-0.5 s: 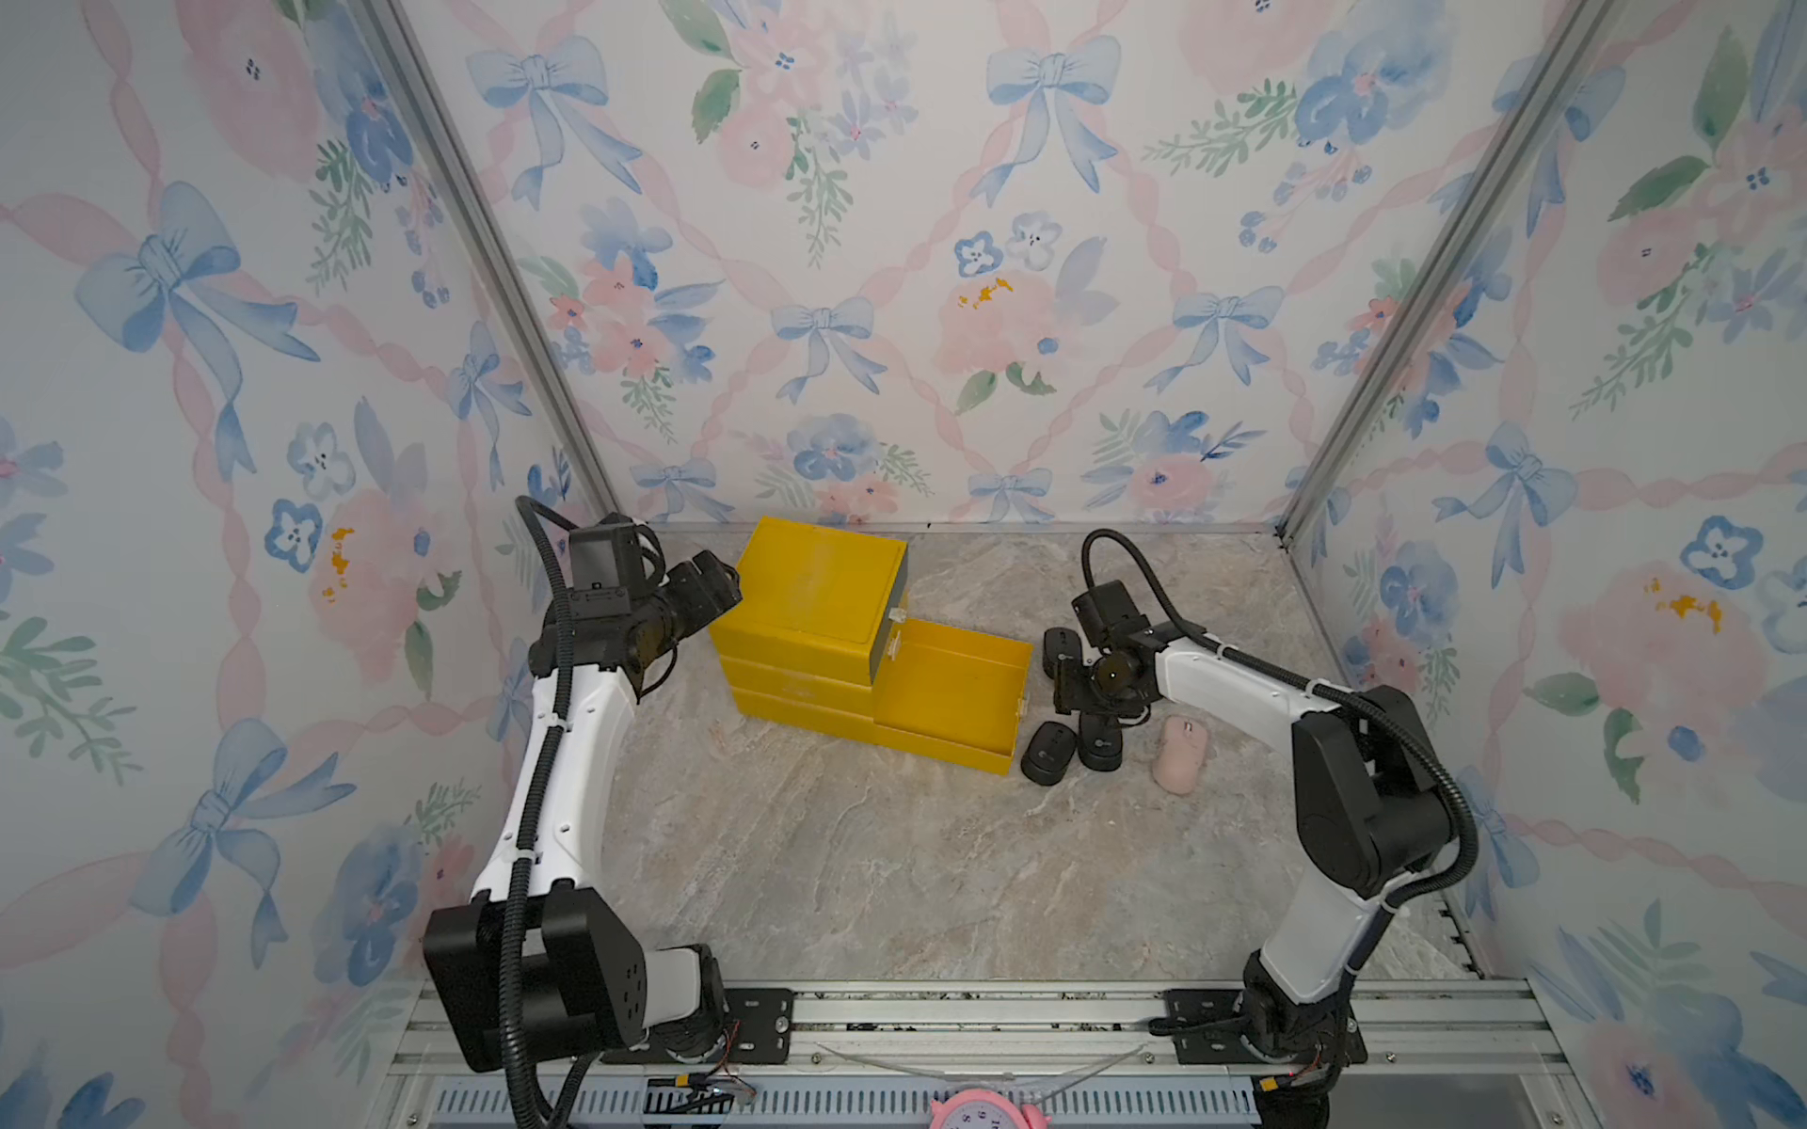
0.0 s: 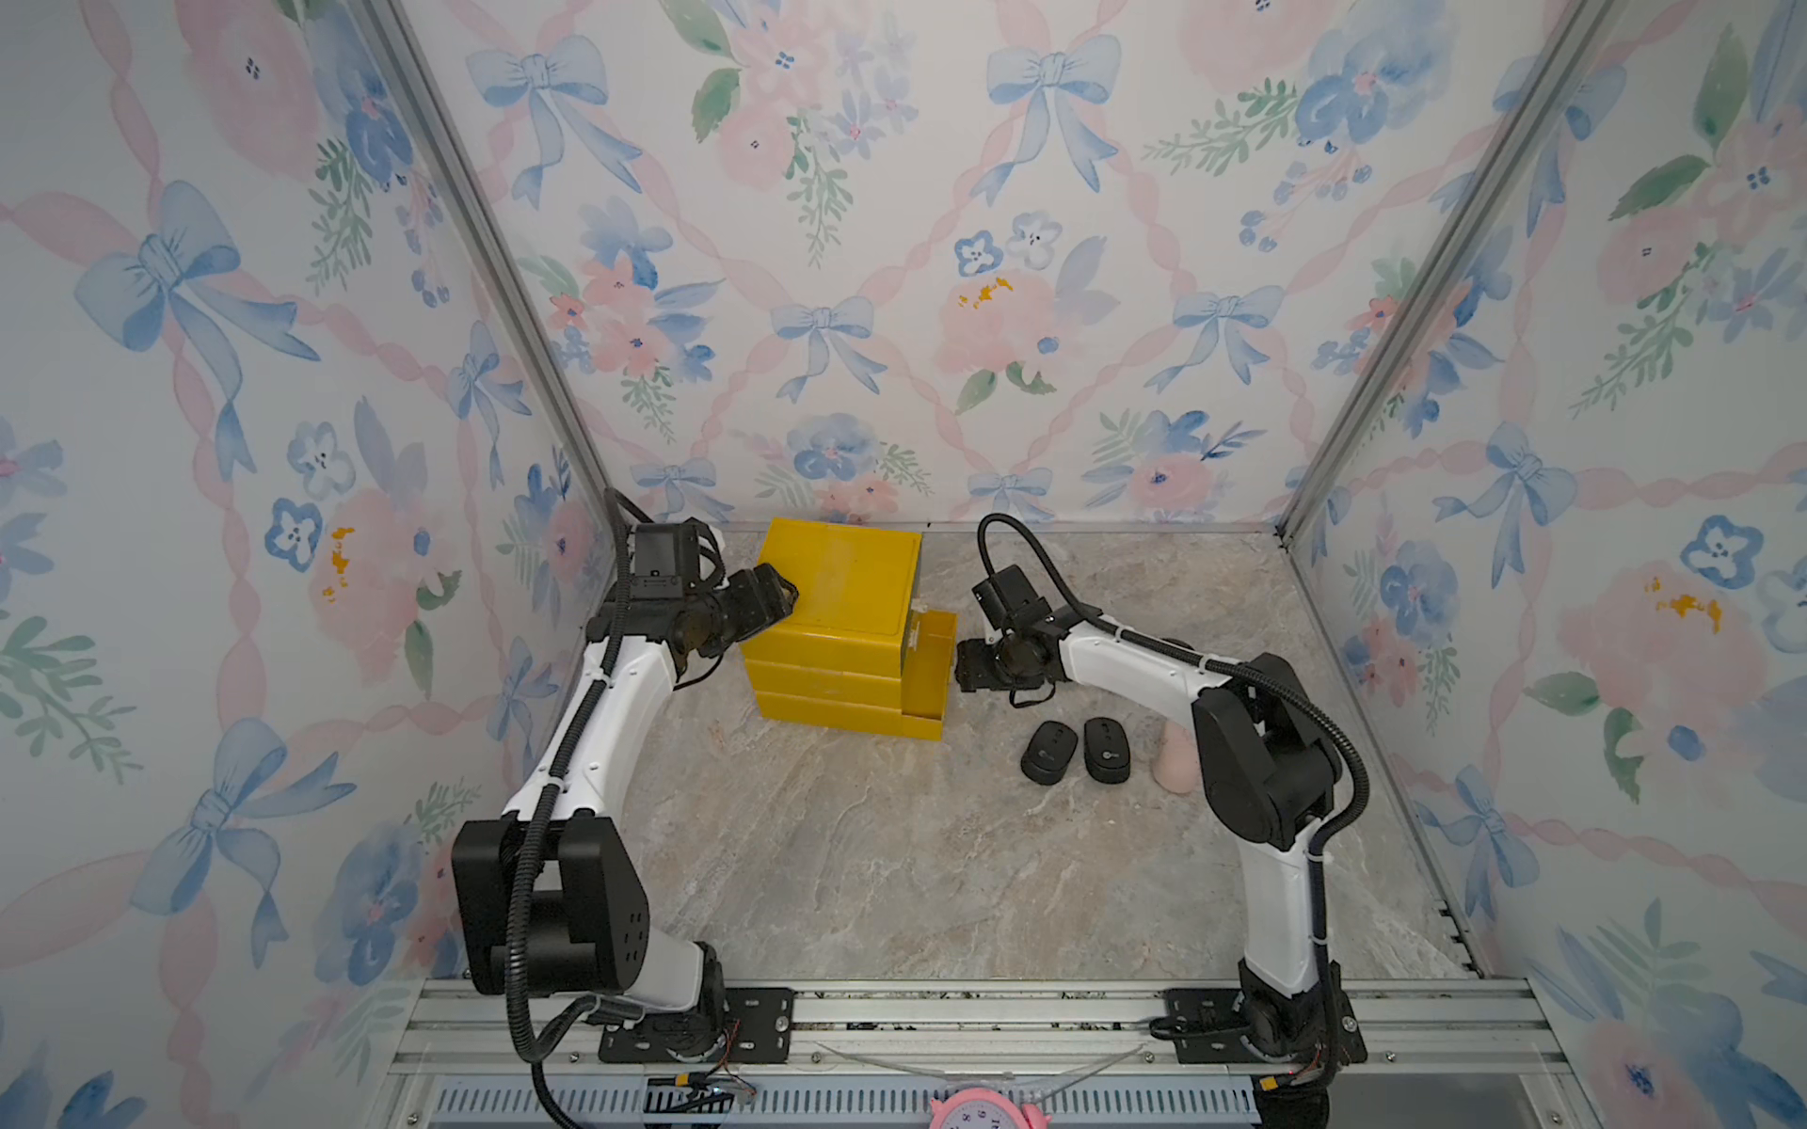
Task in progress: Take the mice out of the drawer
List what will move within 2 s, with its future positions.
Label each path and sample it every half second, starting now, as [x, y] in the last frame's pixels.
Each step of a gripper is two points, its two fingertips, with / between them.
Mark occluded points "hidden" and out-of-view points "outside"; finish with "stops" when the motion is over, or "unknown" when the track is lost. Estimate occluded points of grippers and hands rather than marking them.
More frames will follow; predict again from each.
yellow plastic drawer: [875, 666] [839, 663] stops
robot's left gripper: [751, 621]/[797, 593] [728, 623]/[781, 589] [616, 730]/[679, 686] [671, 719]/[741, 704] [689, 699]/[758, 691]
robot's right gripper: [957, 676]/[997, 675] [978, 667]/[1026, 668] [1239, 707]/[1311, 735] [1175, 683]/[1243, 692] [1166, 681]/[1234, 686]

